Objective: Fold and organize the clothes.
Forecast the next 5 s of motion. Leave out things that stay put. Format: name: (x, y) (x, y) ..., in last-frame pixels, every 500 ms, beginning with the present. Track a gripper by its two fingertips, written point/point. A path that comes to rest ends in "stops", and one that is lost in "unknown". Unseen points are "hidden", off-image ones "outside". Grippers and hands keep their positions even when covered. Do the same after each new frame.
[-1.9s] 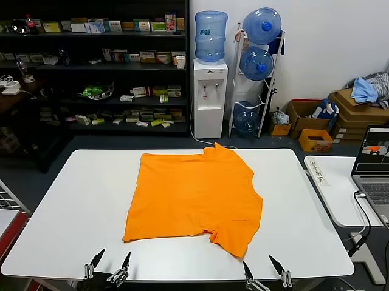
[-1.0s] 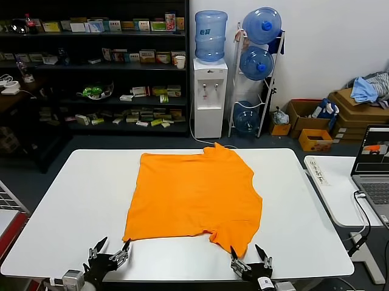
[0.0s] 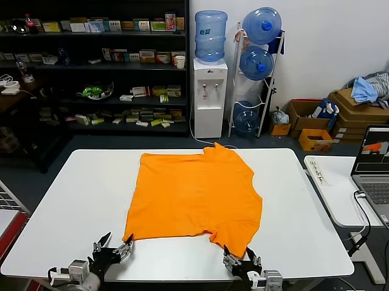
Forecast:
orange T-shirt: (197, 198) (197, 198) (197, 198) (199, 214) (200, 217) (199, 204) stops
robot's left gripper: (111, 230)/(134, 231) (123, 233)/(134, 234) (126, 232)/(127, 232) (117, 242)/(118, 242) (121, 237)/(123, 237) (130, 206)/(131, 206) (129, 196)/(137, 196) (119, 200)/(140, 201) (120, 225)/(142, 228) (120, 226)/(142, 229) (125, 222)/(141, 225)
robot's right gripper: (246, 246)/(226, 245) (240, 243)/(235, 243) (244, 244)/(242, 244) (258, 266)/(256, 266) (254, 245)/(252, 246) (246, 210)/(244, 210) (246, 192)/(236, 192) (264, 195)/(242, 197) (271, 222)/(248, 227) (275, 232)/(251, 236) (270, 234)/(259, 235)

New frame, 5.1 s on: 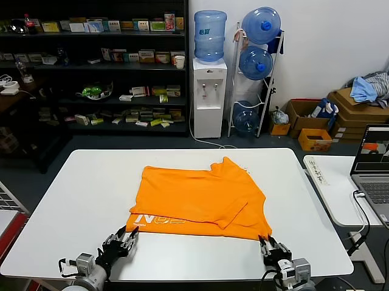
orange T-shirt: (199, 202) (200, 205) (202, 216) (202, 220) (202, 220) (202, 220) (202, 220) (202, 220) (202, 219) (201, 217) (200, 223)
robot's left gripper: (127, 223)/(139, 224) (128, 226)/(130, 226) (125, 240)/(126, 240) (120, 217)/(129, 218) (118, 177)/(138, 178) (126, 178)/(144, 177) (131, 181)/(149, 180) (140, 180)/(151, 180) (145, 178)/(146, 178) (142, 174)/(143, 174) (143, 181)/(144, 181)
robot's right gripper: (268, 234)/(261, 235) (268, 237)/(266, 237) (275, 247)/(273, 248) (278, 215)/(264, 217) (257, 169)/(237, 169) (239, 163)/(220, 163) (237, 167)/(218, 168) (231, 170)/(221, 170) (229, 166)/(228, 166) (234, 163)/(233, 163) (245, 182)/(244, 182)

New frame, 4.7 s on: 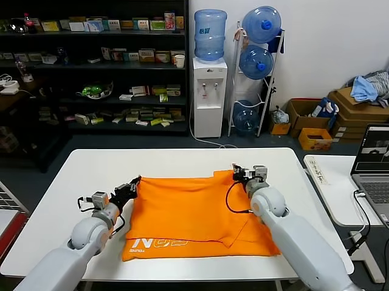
orange T-shirt: (200, 217) (200, 225) (201, 231) (202, 233) (202, 233) (202, 233) (202, 233) (183, 231) (153, 227) (132, 226) (144, 225)
robot's left gripper: (140, 174)/(142, 174) (143, 185)/(145, 185) (139, 204)/(141, 204) (125, 220)/(141, 224) (120, 227)/(143, 230) (126, 225)/(147, 226) (134, 225)/(143, 225) (134, 221)/(136, 221) (92, 210)/(94, 210) (64, 204)/(66, 204) (117, 207)/(119, 206)
robot's right gripper: (238, 167)/(237, 167) (248, 190)/(247, 190) (259, 207)/(254, 207) (277, 209)/(257, 210) (285, 212)/(259, 213) (286, 212)/(260, 213) (286, 212)/(260, 213) (285, 211)/(260, 211) (280, 206)/(255, 206) (274, 203)/(250, 203) (278, 208)/(253, 207)

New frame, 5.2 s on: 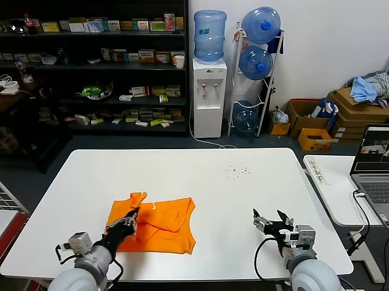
orange T-shirt: (151, 225) (155, 225) (155, 227) (155, 227) (155, 227) (155, 227) (155, 227) (155, 226) (151, 224) (133, 217) (89, 205)
robot's left gripper: (134, 206)/(136, 206) (157, 205)/(159, 204) (159, 204)/(169, 202) (121, 213)/(143, 212) (106, 219)/(128, 221) (109, 217)/(130, 220) (114, 219)/(131, 222) (123, 221)/(129, 222) (127, 215)/(129, 215) (113, 199)/(114, 200) (69, 183)/(70, 184)

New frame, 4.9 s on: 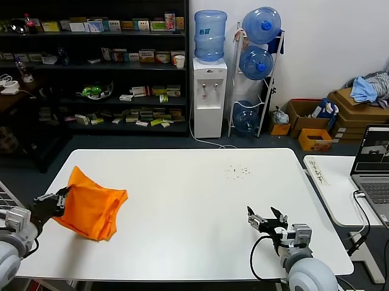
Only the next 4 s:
orange T-shirt: (90, 206) (85, 205) (115, 203) (159, 209) (176, 208) (190, 212) (196, 215) stops
robot's left gripper: (73, 184)/(75, 185) (56, 179)/(57, 180) (122, 188)/(123, 187) (180, 193)/(181, 193) (202, 191)/(203, 191) (213, 192)/(215, 191) (182, 186)/(195, 184) (115, 202)/(137, 204) (104, 219)/(128, 223)
robot's right gripper: (273, 207)/(250, 206) (274, 208)/(250, 207) (285, 216)/(260, 213) (293, 224)/(269, 219) (294, 224)/(269, 219) (294, 223)/(269, 218) (292, 202)/(267, 201) (293, 202)/(267, 207) (301, 211)/(273, 215)

